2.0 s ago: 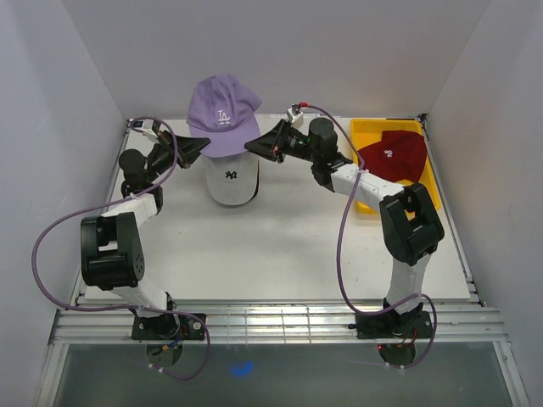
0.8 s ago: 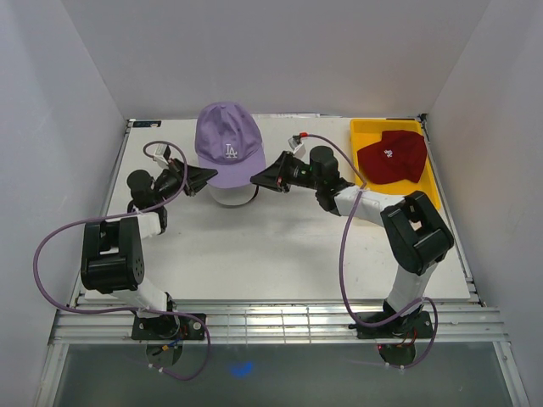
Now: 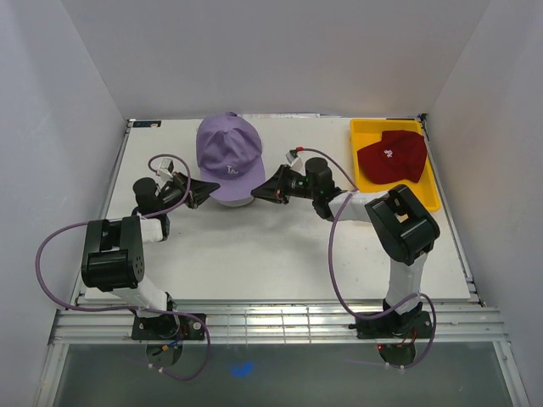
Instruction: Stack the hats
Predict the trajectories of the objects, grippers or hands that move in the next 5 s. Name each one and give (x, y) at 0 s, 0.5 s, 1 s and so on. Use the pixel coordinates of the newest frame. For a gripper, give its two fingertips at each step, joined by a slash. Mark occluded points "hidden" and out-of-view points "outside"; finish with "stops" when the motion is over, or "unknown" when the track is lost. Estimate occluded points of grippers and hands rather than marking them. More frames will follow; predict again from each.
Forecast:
robot's left gripper: (220, 185)/(220, 185) (221, 191)/(221, 191) (221, 195)/(221, 193) (218, 200)/(220, 192) (214, 202)/(219, 193) (211, 207)/(217, 196) (203, 201)/(211, 190) (194, 156)/(204, 148) (191, 131)/(203, 122) (196, 129)/(208, 121) (201, 131)/(210, 125)
robot's right gripper: (252, 194)/(252, 194) (253, 198)/(253, 198) (253, 200)/(253, 200) (252, 202)/(256, 205) (254, 205)/(259, 209) (252, 188)/(259, 191) (250, 174)/(258, 176) (254, 111)/(262, 113) (252, 108)/(261, 111) (238, 117)/(246, 118) (236, 125)/(245, 126)

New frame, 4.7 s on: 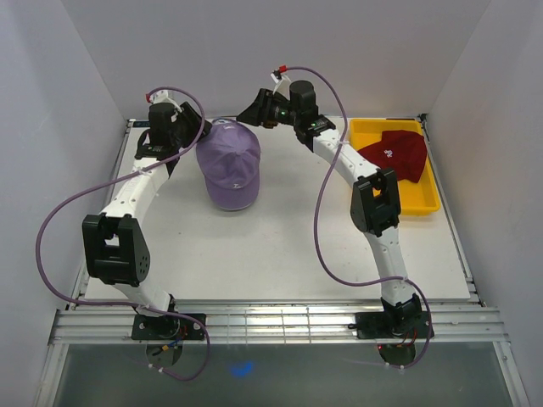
robot's left gripper: (199, 131)/(210, 124) (204, 130)/(209, 127) (203, 130)/(209, 126) (204, 131)/(209, 126) (203, 131)/(208, 127) (204, 130)/(207, 127) (205, 132)/(207, 130) (199, 138)/(207, 132) (194, 145)/(207, 135) stops
robot's right gripper: (237, 118)/(246, 119) (235, 126)/(243, 127) (238, 126)/(241, 127) (238, 129)/(241, 130) (238, 129)/(241, 130) (238, 129)/(241, 130) (239, 130)/(242, 131) stops

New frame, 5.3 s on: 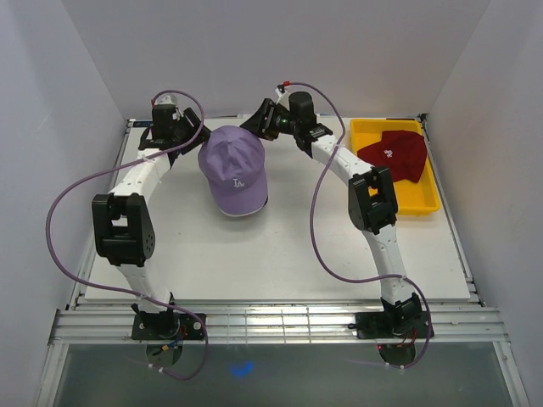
red LA cap: (395, 158) (395, 158) (395, 158) (395, 158) (395, 158) (395, 158) (395, 158) (394, 158) (395, 150) (395, 122) (374, 96)
robot's left gripper: (198, 142)/(212, 133) (194, 140)/(212, 127) (189, 136)/(208, 122) (185, 121)/(204, 106) (188, 107)/(208, 94) (206, 116)/(226, 108) (204, 124)/(224, 118) (205, 128)/(225, 123) (209, 131)/(229, 125) (224, 128)/(240, 124) (265, 134)/(276, 127)
robot's right gripper: (240, 128)/(247, 132) (241, 123)/(248, 128) (243, 119)/(250, 123) (254, 115)/(262, 120) (362, 131)/(373, 142) (395, 148)/(408, 164) (399, 156)/(410, 171) (398, 164)/(404, 172) (400, 162)/(400, 162) (408, 118)/(408, 118) (387, 96)/(387, 96)

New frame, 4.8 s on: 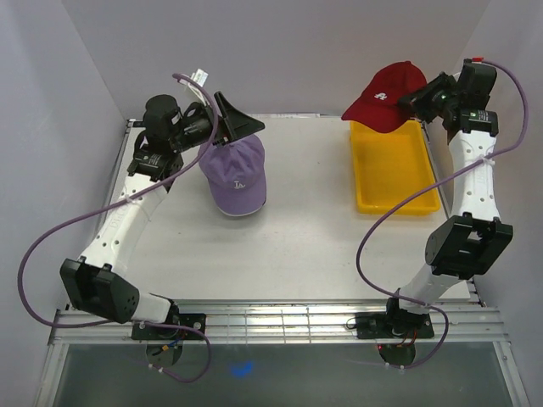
red LA cap: (389, 98) (343, 92) (315, 91) (299, 89) (271, 92) (253, 79) (242, 88) (229, 101) (226, 114) (228, 127) (230, 138)
robot's left gripper: (251, 129)/(263, 124) (279, 133)/(289, 123) (285, 123)/(291, 112) (287, 117)/(287, 116) (263, 112)/(263, 112) (247, 101)/(247, 101) (233, 113)/(233, 112) (218, 126)/(218, 126) (217, 138)/(216, 137) (220, 151)/(220, 150) (222, 161)/(222, 161)
robot's right gripper: (399, 100)/(399, 100) (360, 92)/(360, 93) (334, 89)/(334, 89) (326, 88)/(326, 88) (318, 89)/(323, 102) (285, 103)/(288, 118) (272, 103)/(272, 108) (258, 114)/(258, 117) (255, 130)/(255, 133) (258, 143)/(258, 146) (260, 154)/(261, 156)

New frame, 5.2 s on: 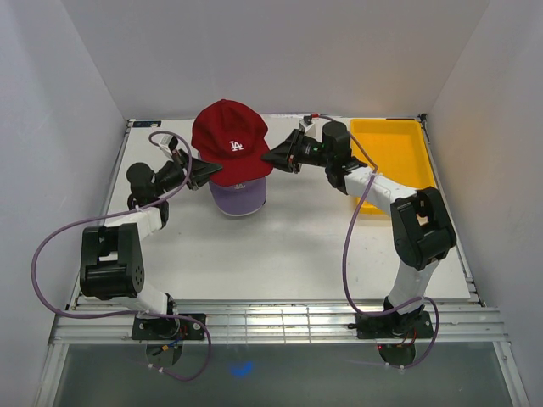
red LA cap: (231, 142) (231, 152) (232, 160) (232, 166) stops
robot's left gripper: (222, 166)/(222, 166) (222, 176)/(222, 176) (223, 186)/(223, 186) (223, 192)/(223, 192) (223, 197)/(223, 197) (223, 199)/(224, 199) (222, 203)/(223, 198) (219, 201)/(221, 196) (215, 205)/(219, 197) (209, 212)/(217, 200) (206, 208)/(214, 197)
robot's right gripper: (260, 159)/(261, 161) (261, 170)/(262, 172) (261, 179)/(262, 181) (261, 184)/(262, 186) (261, 188)/(263, 190) (262, 190)/(263, 192) (261, 190)/(264, 193) (264, 198)/(268, 202) (265, 199)/(269, 203) (265, 200)/(270, 205) (269, 198)/(274, 202)

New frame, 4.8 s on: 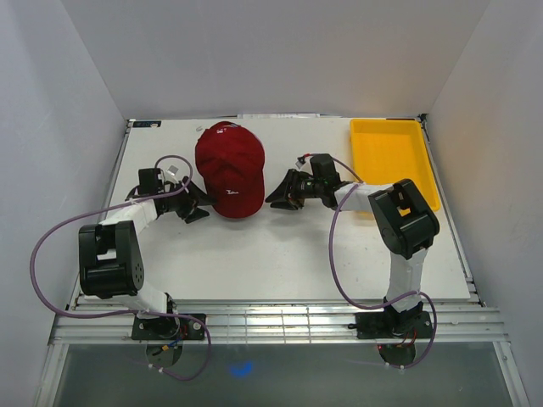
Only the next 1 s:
robot's left gripper: (208, 212)/(216, 201) (199, 208)/(208, 197) (185, 182)/(196, 174)
robot's right gripper: (266, 200)/(271, 204) (273, 189)/(278, 194) (298, 165)/(309, 170)

